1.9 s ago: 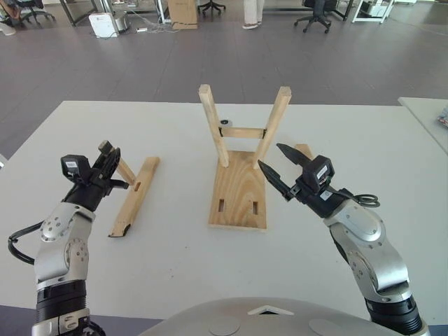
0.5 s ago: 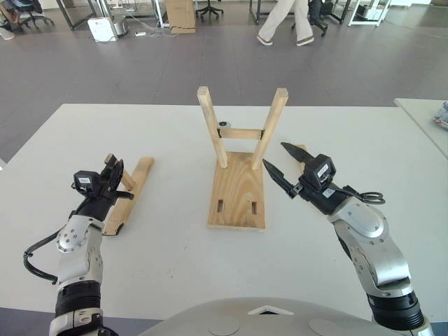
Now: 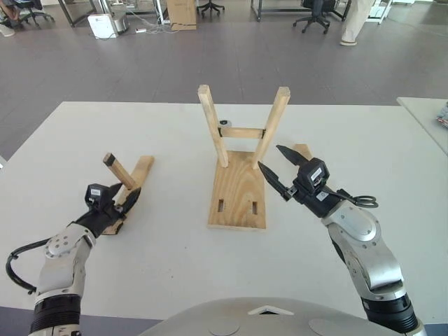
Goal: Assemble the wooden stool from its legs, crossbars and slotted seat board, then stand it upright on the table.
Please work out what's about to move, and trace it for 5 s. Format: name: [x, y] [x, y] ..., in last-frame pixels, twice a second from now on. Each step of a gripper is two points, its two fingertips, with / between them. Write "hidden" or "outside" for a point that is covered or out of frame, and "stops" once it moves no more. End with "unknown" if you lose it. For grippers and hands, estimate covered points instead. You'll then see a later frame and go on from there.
wooden leg with crossbar: [127, 188] [129, 188] [130, 188] [181, 15] [281, 58] [285, 62] [278, 89] [268, 138] [267, 160] [268, 174] [266, 180]
left gripper: [141, 188]/[122, 183] [140, 198]/[118, 192] [138, 200]/[120, 195] [190, 27]/[165, 22] [274, 90]/[248, 83] [278, 97]/[252, 89] [243, 135]/[233, 125] [196, 192]/[184, 183] [189, 206]/[175, 195] [193, 207]/[178, 195] [191, 209]/[177, 199]
right gripper: [258, 161]/[276, 145] [247, 168]/[265, 152] [247, 165]/[266, 150] [336, 12]/[326, 24] [374, 0]/[329, 0] [357, 0]/[332, 0] [319, 38]/[311, 42] [282, 116]/[285, 103] [275, 149]/[279, 130] [275, 167]/[279, 147] [274, 175]/[276, 154]

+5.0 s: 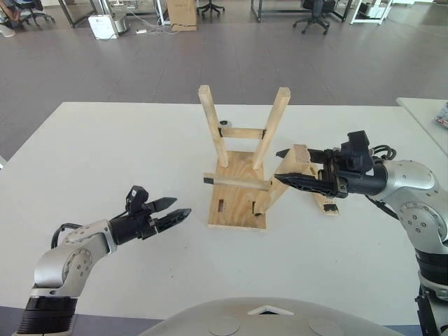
wooden leg with crossbar: [266, 180] [262, 179] [259, 181] [257, 181] [257, 181] [257, 181] [262, 186] stops
slotted wooden leg: [317, 178] [317, 178] [317, 178] [316, 178] [314, 178] [312, 178] [316, 178] [318, 177] [325, 174] [318, 81] [264, 63]
left gripper: [191, 209]/[177, 199] [193, 210]/[178, 200] [192, 209]/[177, 200] [193, 210]/[178, 201] [194, 211]/[180, 202] [196, 211]/[181, 203] [197, 211]/[181, 203] [195, 214]/[179, 206] [189, 206]/[172, 199] [166, 108]/[155, 92] [213, 64]/[206, 44]
right gripper: [274, 175]/[276, 154] [269, 174]/[270, 153] [263, 176]/[264, 155] [261, 177]/[262, 156] [262, 176]/[261, 156] [262, 175]/[261, 157] [284, 203]/[293, 183] [307, 179]/[328, 178] [318, 184]/[337, 180] [310, 113]/[318, 103] [284, 118]/[282, 102]

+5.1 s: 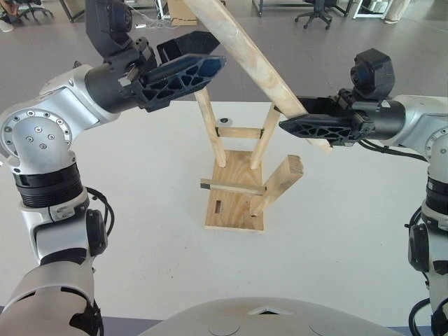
wooden stool seat with two legs: [237, 169] [237, 169] [237, 169] [237, 169] [237, 169] [237, 169] [237, 169] [241, 170] [245, 171] [246, 167] [242, 167]
wooden leg with crossbar: [264, 186] [264, 186] [264, 186] [264, 186] [264, 186] [264, 186] [264, 186] [270, 185] [278, 185] [279, 180] [272, 180]
slotted wooden leg: [251, 64] [247, 64] [243, 65] [230, 36] [126, 26] [146, 142] [158, 156] [171, 169] [184, 183] [194, 173] [189, 176]
left gripper: [226, 60]/[220, 39] [230, 39]/[216, 25] [234, 18]/[212, 11] [221, 0]/[193, 0] outside [153, 126]/[154, 109] [164, 142]/[164, 126] [173, 161]/[174, 143] [182, 180]/[184, 161] [196, 172]/[199, 152] [193, 172]/[197, 153]
right gripper: [279, 124]/[274, 107] [273, 124]/[269, 106] [267, 124]/[264, 106] [258, 102]/[270, 76] [361, 27]/[377, 22] [323, 167]/[339, 166] [309, 176]/[325, 175] [305, 178]/[321, 172] [303, 179]/[320, 168] [278, 202]/[292, 190] [270, 204]/[283, 193]

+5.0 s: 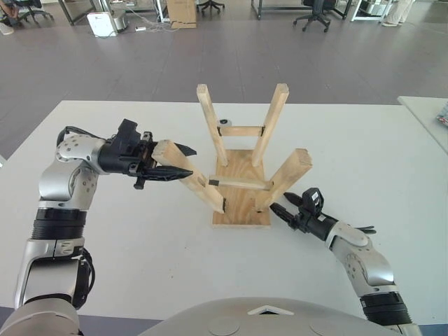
wooden leg with crossbar: [272, 180] [270, 180] [267, 181] [266, 182] [268, 180] [272, 177] [272, 177] [275, 178] [278, 175] [282, 170] [287, 164]
slotted wooden leg: [189, 176] [190, 175] [193, 175] [195, 177] [199, 177] [203, 177] [203, 175] [205, 176] [207, 177] [212, 177] [220, 175]
left gripper: [193, 172]/[197, 153] [195, 173]/[199, 154] [199, 173]/[203, 155] [203, 176]/[206, 157] [209, 180]/[210, 161] [216, 184]/[215, 164] [214, 191]/[213, 153] [216, 195]/[214, 154] [200, 130]/[188, 93] [193, 114]/[174, 82] [193, 131]/[169, 104]
right gripper: [270, 204]/[283, 193] [267, 204]/[281, 194] [266, 205]/[280, 193] [264, 206]/[278, 193] [266, 204]/[280, 191] [268, 201]/[283, 189] [268, 200]/[283, 188] [272, 200]/[286, 186] [302, 157]/[321, 147] [311, 126]/[333, 114] [306, 103]/[330, 85]

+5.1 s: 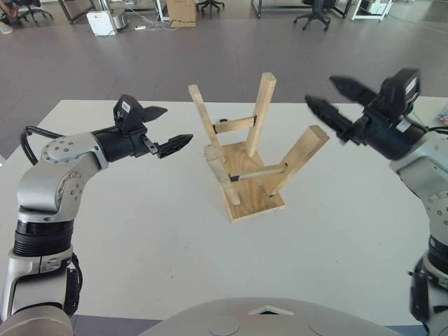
wooden stool seat with two legs: [244, 159] [245, 160] [243, 161] [241, 161] [244, 155] [254, 147] [251, 144] [250, 149] [249, 155] [238, 166] [229, 173]
wooden leg with crossbar: [288, 162] [289, 163] [286, 165] [282, 166] [279, 163] [285, 160] [276, 156] [276, 161] [277, 166] [229, 180] [191, 189]
slotted wooden leg: [222, 174] [223, 174] [221, 175] [218, 175] [217, 165] [220, 150] [212, 147] [212, 154] [212, 162] [181, 154] [159, 147]
left gripper: [193, 135]/[167, 110] [199, 147]/[175, 120] [241, 138]/[214, 118] [282, 122]/[250, 110] [230, 87]/[201, 81] [134, 61]/[118, 61] [187, 138]/[154, 132] [190, 151]/[159, 139] [203, 165]/[175, 146] [163, 204]/[135, 193] [153, 206]/[124, 197]
right gripper: [305, 97]/[330, 78] [240, 156]/[259, 132] [272, 128]/[294, 112] [303, 89]/[331, 82] [303, 87]/[333, 80] [320, 89]/[351, 85] [309, 86]/[340, 79] [303, 120]/[330, 107] [295, 155]/[318, 135] [248, 172]/[267, 146] [278, 177]/[294, 158]

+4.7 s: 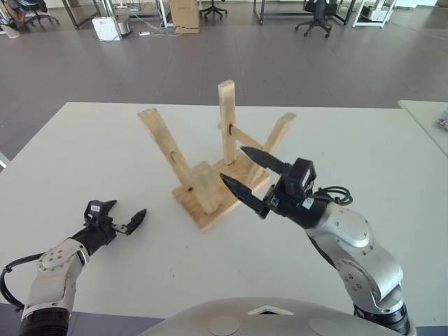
wooden stool seat with two legs: [233, 171] [227, 174] [230, 175] [239, 171] [238, 170] [238, 169] [239, 167] [241, 170] [243, 179] [245, 188] [251, 202]
wooden leg with crossbar: [203, 186] [185, 190] [179, 195] [194, 180] [192, 178] [192, 176] [194, 164] [205, 130] [202, 143] [200, 155] [208, 160]
slotted wooden leg: [165, 148] [156, 147] [159, 146] [293, 181] [289, 179] [288, 178] [289, 170] [296, 143] [294, 146] [293, 148] [293, 155]
left gripper: [146, 209]/[117, 200] [156, 204]/[128, 195] [176, 225]/[156, 202] [192, 208]/[181, 197] [170, 204]/[165, 202] [177, 205]/[174, 204] [187, 203]/[184, 201] [178, 191]/[176, 187] [183, 209]/[180, 199] [188, 226]/[184, 212] [191, 224]/[185, 202]
right gripper: [220, 173]/[241, 147] [307, 179]/[321, 163] [259, 180]/[270, 169] [286, 199]/[293, 191] [300, 202]/[304, 202] [294, 206]/[298, 206] [286, 210]/[290, 208] [294, 214]/[297, 209] [304, 215]/[306, 205] [313, 217]/[315, 202] [311, 229]/[317, 209]

